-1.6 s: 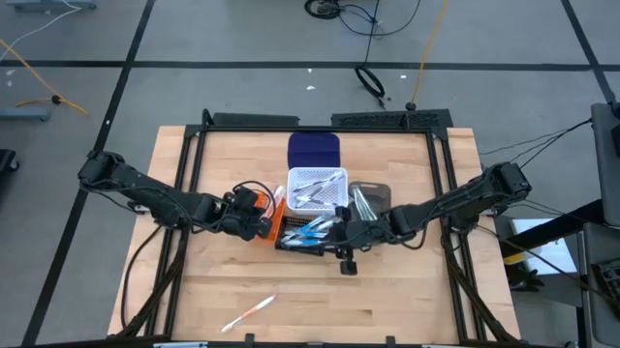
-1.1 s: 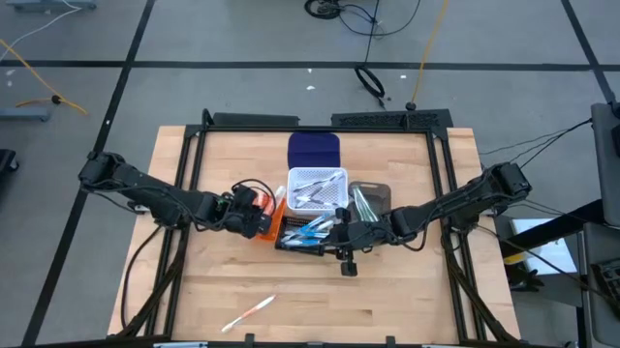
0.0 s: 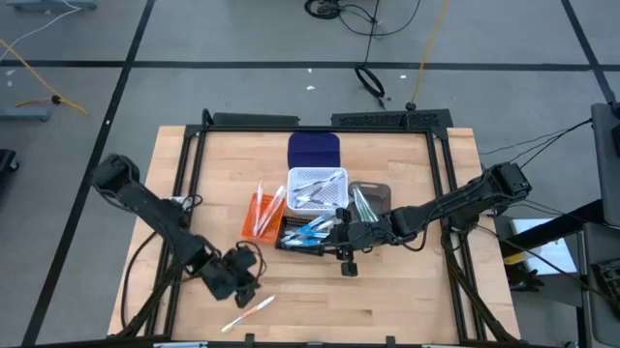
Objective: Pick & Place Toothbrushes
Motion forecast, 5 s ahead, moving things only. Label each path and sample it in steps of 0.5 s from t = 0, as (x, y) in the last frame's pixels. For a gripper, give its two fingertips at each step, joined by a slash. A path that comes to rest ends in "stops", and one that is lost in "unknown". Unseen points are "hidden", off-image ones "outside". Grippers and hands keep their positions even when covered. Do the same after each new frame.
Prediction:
orange and white toothbrush: (249, 313) (249, 313) (248, 312) (254, 307) (265, 298) (279, 280) (294, 256) (297, 251) (299, 247) (300, 247) (302, 242)
robot's left gripper: (258, 280)/(260, 285) (255, 306)/(257, 311) (253, 306)/(255, 311) (256, 306)/(256, 306) (267, 296)/(267, 296) (284, 276)/(284, 276) (298, 252)/(298, 252) (300, 247)/(300, 247) (302, 242)/(302, 242) (302, 242)/(302, 242) (301, 246)/(302, 252)
robot's right gripper: (321, 251)/(321, 243) (321, 251)/(321, 243) (321, 251)/(321, 243) (321, 251)/(321, 243) (320, 251)/(320, 243) (317, 258)/(315, 250) (315, 256)/(314, 248) (313, 246)/(311, 238) (312, 241)/(311, 233) (311, 234)/(311, 233) (313, 232)/(313, 231)

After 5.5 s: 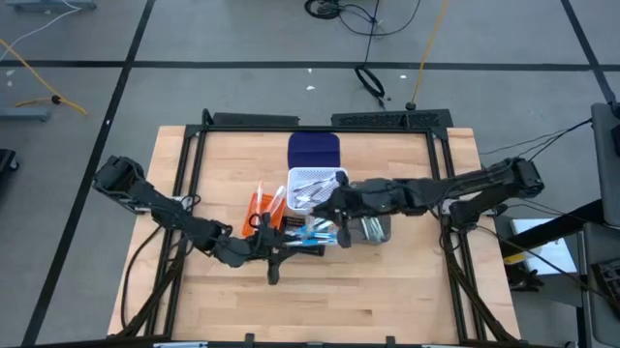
orange and white toothbrush: (305, 225) (301, 201) (299, 205) (300, 205) (300, 206) (283, 207) (270, 208) (266, 209) stops
robot's left gripper: (301, 240)/(303, 250) (296, 209)/(301, 217) (304, 199)/(311, 211) (311, 203)/(313, 208) (311, 207)/(311, 207) (291, 206)/(291, 206) (268, 210)/(268, 211) (263, 210)/(263, 210) stops
robot's right gripper: (310, 213)/(310, 212) (306, 188)/(307, 188) (305, 194)/(305, 193) (303, 194)/(303, 193) (306, 200)/(306, 192) (320, 199)/(321, 192) (334, 204)/(335, 198) (343, 212)/(344, 207) (349, 218)/(350, 213) (356, 217)/(356, 211) (357, 217)/(356, 211)

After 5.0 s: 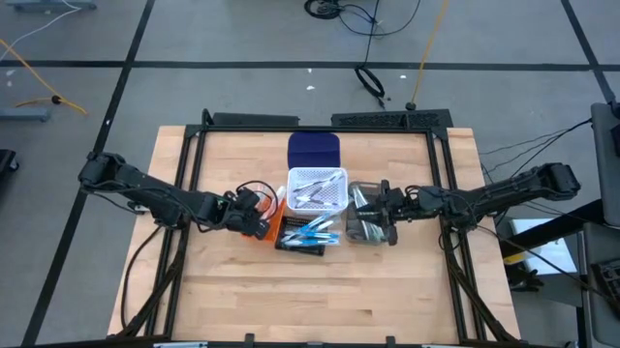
robot's left gripper: (261, 211)/(263, 213) (267, 210)/(270, 213) (264, 193)/(267, 197) (249, 181)/(251, 185) (244, 185)/(246, 189) stops
robot's right gripper: (357, 217)/(356, 211) (357, 217)/(356, 211) (361, 215)/(361, 209) (377, 196)/(378, 191) (383, 189)/(385, 184) (382, 197)/(383, 192) (382, 199)/(382, 195) (384, 200)/(385, 196) (385, 205)/(385, 201) stops

